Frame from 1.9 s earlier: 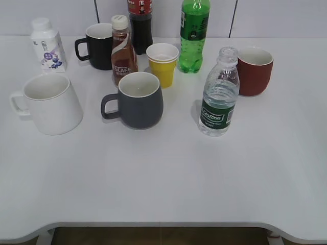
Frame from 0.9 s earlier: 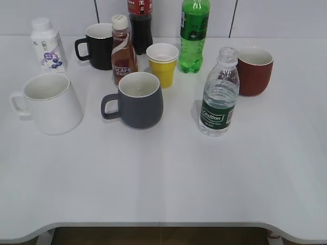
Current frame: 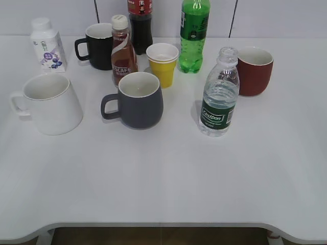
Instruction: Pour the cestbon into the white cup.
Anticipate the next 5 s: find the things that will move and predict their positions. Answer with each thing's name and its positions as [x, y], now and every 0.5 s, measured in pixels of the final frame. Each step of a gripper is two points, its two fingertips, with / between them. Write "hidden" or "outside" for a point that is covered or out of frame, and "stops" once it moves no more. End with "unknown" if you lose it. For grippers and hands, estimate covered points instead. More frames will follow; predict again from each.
white mug: [50, 104] [50, 104] [50, 104] [50, 104] [50, 104] [51, 104] [51, 104] [52, 102] [49, 92] [47, 83] [54, 81]
robot's left gripper: outside outside outside/[4, 104] [3, 121]/[17, 121] [6, 108]/[20, 109] [9, 108]/[23, 109] [14, 102]/[28, 103] [23, 99]/[25, 99] [17, 73]/[19, 74] [13, 55]/[15, 56] [21, 55]/[23, 55]
robot's right gripper: outside outside outside outside outside outside outside outside outside outside [246, 104]/[275, 92]

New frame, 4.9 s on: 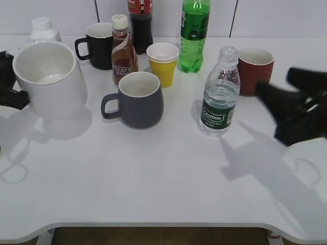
white mug: [50, 79] [72, 92] [93, 105] [115, 118] [126, 107] [133, 107] [132, 112] [132, 115] [135, 120] [143, 118] [144, 111]
clear Cestbon water bottle: [220, 95] [205, 78] [190, 62] [175, 46] [174, 51] [179, 54] [183, 53] [183, 53] [184, 53] [186, 52] [184, 48]
robot's left gripper: [21, 55]/[23, 55] [23, 57]/[25, 58] [58, 83]/[59, 84] [93, 87]/[95, 88] [106, 76]/[108, 77] [106, 78]/[108, 79] [107, 84]/[109, 85] [107, 89]/[109, 90] [111, 92]/[113, 94] [120, 91]/[122, 92] [122, 88]/[124, 89]
robot's right gripper: [257, 93]/[284, 81] [216, 118]/[245, 108] [194, 109]/[210, 99] [179, 76]/[190, 53] [187, 70]/[190, 43] [199, 68]/[195, 41] [202, 57]/[196, 30] [203, 52]/[195, 26] [204, 52]/[196, 25] [207, 50]/[198, 24] [205, 53]/[199, 26]

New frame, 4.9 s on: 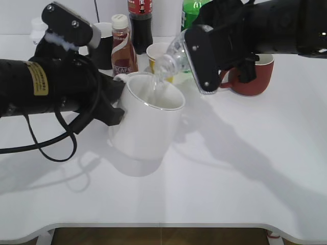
white mug: [146, 116] [130, 85] [68, 43] [61, 60] [72, 87] [75, 92] stops
clear Cestbon water bottle: [187, 52] [171, 28] [229, 44] [255, 52] [261, 55] [261, 55] [261, 55] [261, 55] [261, 55] [261, 55] [253, 69]
robot's left gripper: [123, 88]/[125, 89] [106, 56]/[107, 57] [35, 9]/[36, 9] [38, 53]/[40, 53] [49, 80]/[51, 80] [48, 77]/[53, 78] [46, 79]/[54, 80] [42, 79]/[52, 81] [38, 78]/[49, 81] [34, 77]/[45, 80] [25, 86]/[37, 89]
robot's right gripper: [206, 51]/[199, 24] [182, 57]/[192, 32] [209, 58]/[230, 51] [241, 69]/[261, 66] [238, 74]/[258, 69] [238, 74]/[258, 69] [238, 73]/[258, 69] [238, 74]/[258, 69] [238, 74]/[258, 69] [238, 74]/[258, 69] [234, 84]/[252, 80]

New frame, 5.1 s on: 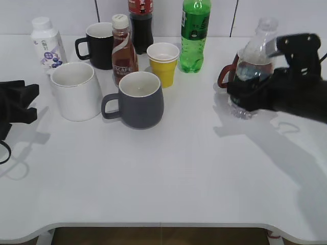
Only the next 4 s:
clear Cestbon water bottle: [252, 71] [246, 94] stops
robot's left gripper: [23, 86]/[35, 89] [22, 75]/[34, 80] [8, 65]/[26, 70] outside stops
robot's right gripper: [231, 91]/[249, 87] [222, 103]/[245, 93] [267, 56]/[299, 42] outside stops

